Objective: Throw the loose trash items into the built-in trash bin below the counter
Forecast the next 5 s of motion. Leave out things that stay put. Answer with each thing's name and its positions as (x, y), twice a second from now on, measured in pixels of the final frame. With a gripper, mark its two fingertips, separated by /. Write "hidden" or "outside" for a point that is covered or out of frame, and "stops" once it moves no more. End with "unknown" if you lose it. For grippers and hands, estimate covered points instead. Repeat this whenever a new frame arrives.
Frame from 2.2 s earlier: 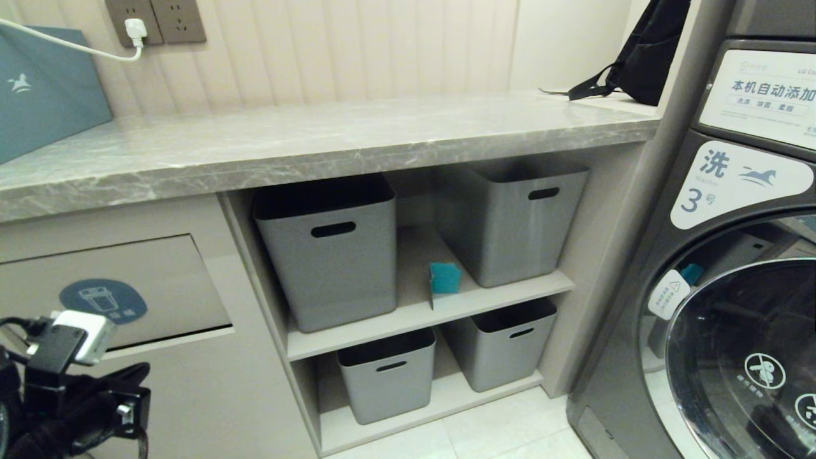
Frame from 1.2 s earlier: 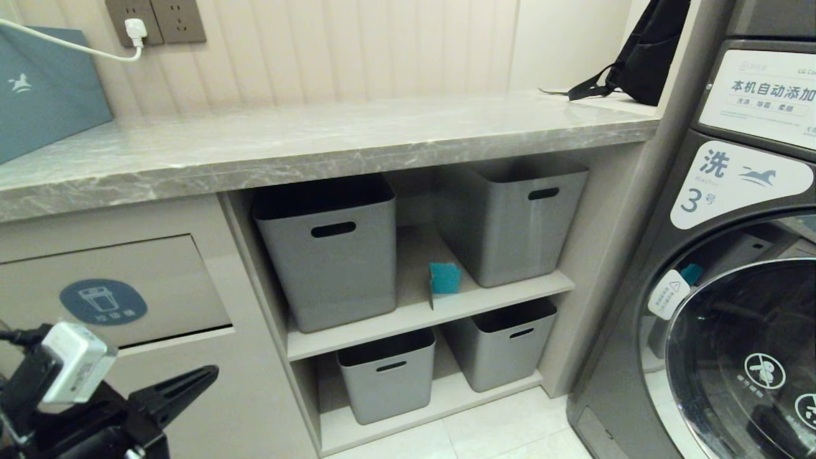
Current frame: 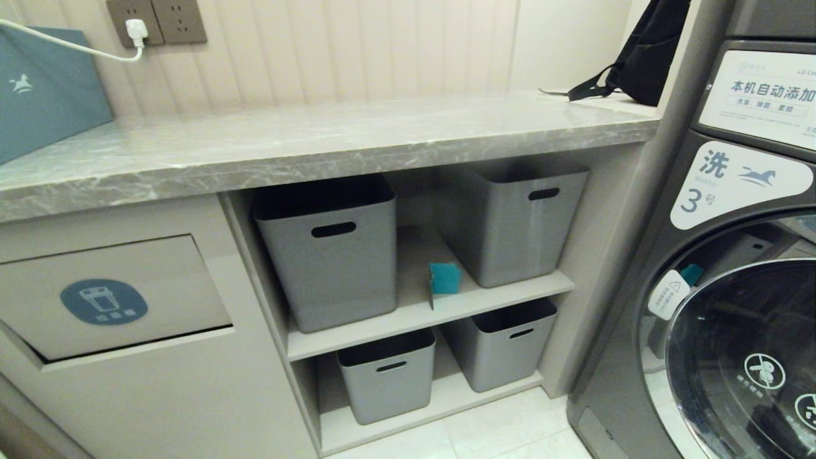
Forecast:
teal cardboard scrap: (442, 280) (442, 280) (442, 280) (442, 280) (442, 280) (442, 280) (422, 281) (393, 282) stops
beige trash bin flap: (106, 298) (106, 298) (106, 298) (106, 298) (106, 298) (104, 297) (76, 298) (38, 300) stops
robot's left gripper: outside outside outside outside outside outside outside outside outside (81, 424)/(83, 426) (256, 345)/(257, 347)

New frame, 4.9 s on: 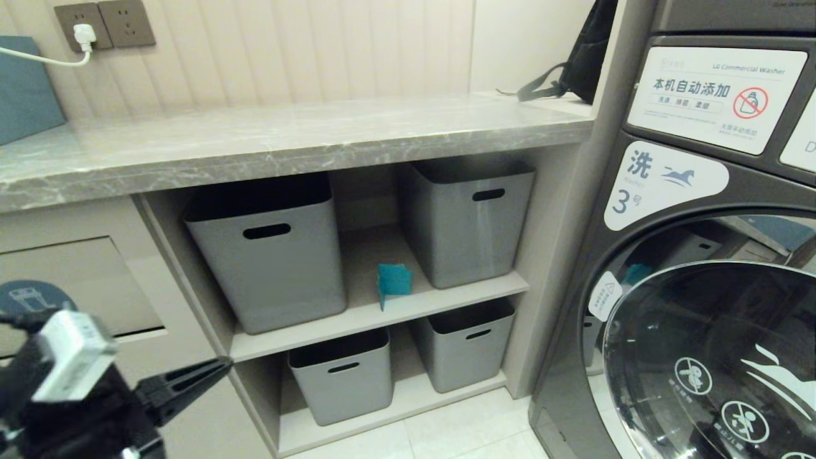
teal cardboard scrap: (393, 282) (393, 282) (393, 282) (393, 282) (393, 282) (393, 282) (393, 282) (393, 280) (390, 273) (379, 272) (316, 290)
robot's left gripper: (235, 353)/(236, 355) (349, 305)/(350, 306) (382, 304)/(383, 305) (366, 301)/(387, 314) (368, 292)/(404, 307) (368, 283)/(409, 298) (363, 275)/(405, 287) (376, 276)/(397, 282) (383, 280)/(384, 280) (373, 289)/(374, 290) (300, 292)/(302, 292)

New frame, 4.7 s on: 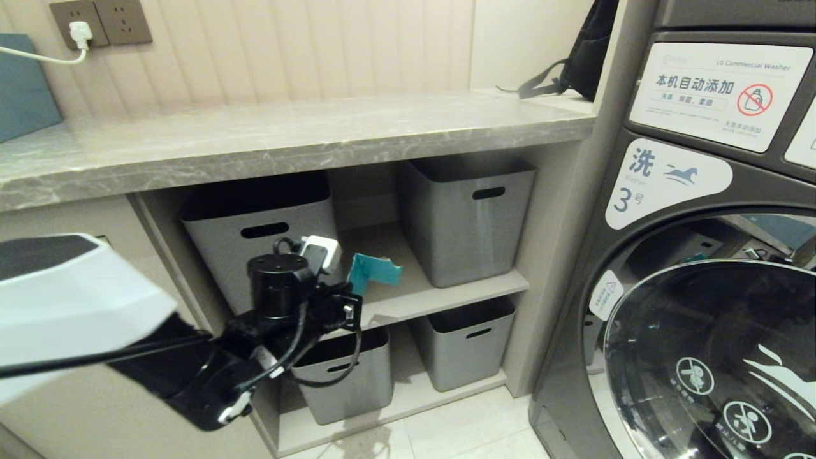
teal cardboard scrap: (372, 272) (271, 301) (188, 305) (123, 307) (98, 311) (83, 302) (98, 303) (99, 300) (120, 335) (134, 358) hidden
robot's left gripper: (355, 281)/(357, 282) (221, 329)/(223, 329) (122, 346)/(124, 345) (104, 330)/(105, 328) (76, 338)/(77, 337) (56, 318)/(56, 316) (68, 319)/(68, 317) (69, 301)/(68, 299) (82, 291)/(82, 290) (104, 286)/(104, 285) (104, 290)/(104, 289)

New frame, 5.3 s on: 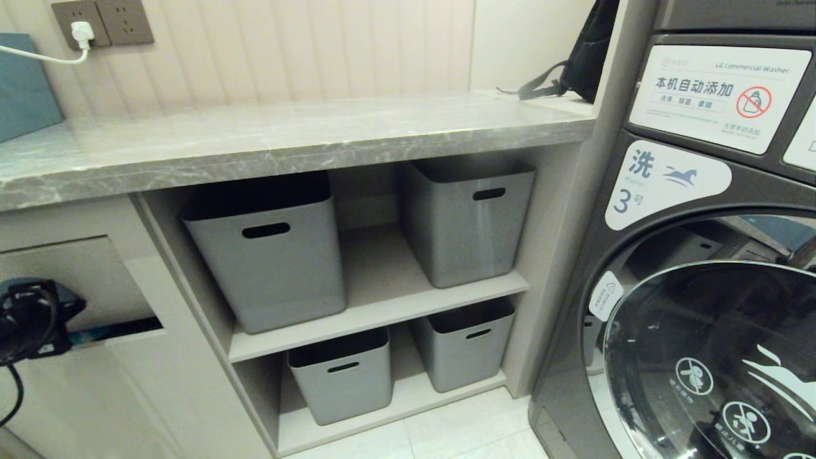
robot's left gripper: (86, 293)/(85, 292) (30, 329)/(31, 327) (64, 314)/(66, 314) (105, 337)/(107, 337) (110, 386)/(112, 387) (97, 457)/(99, 458) outside outside stops

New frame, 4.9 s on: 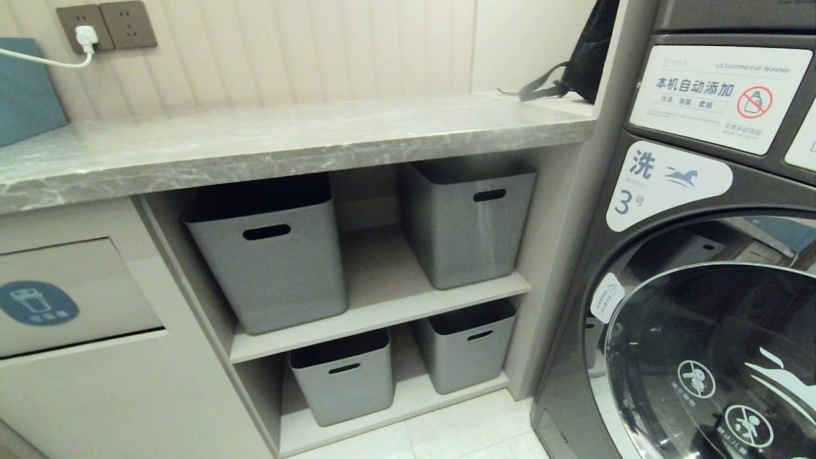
beige trash bin flap: (38, 300) (38, 300) (19, 296) (4, 292) stops

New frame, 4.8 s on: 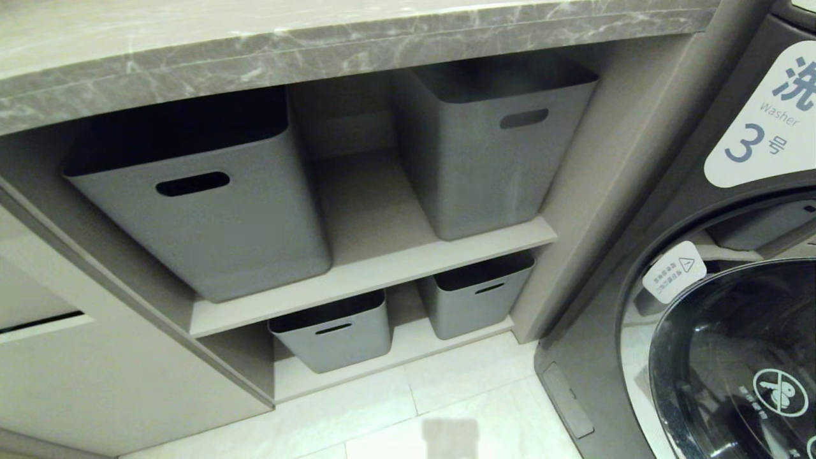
robot's left gripper: outside outside outside outside (58, 437)/(60, 437) outside outside outside outside outside outside

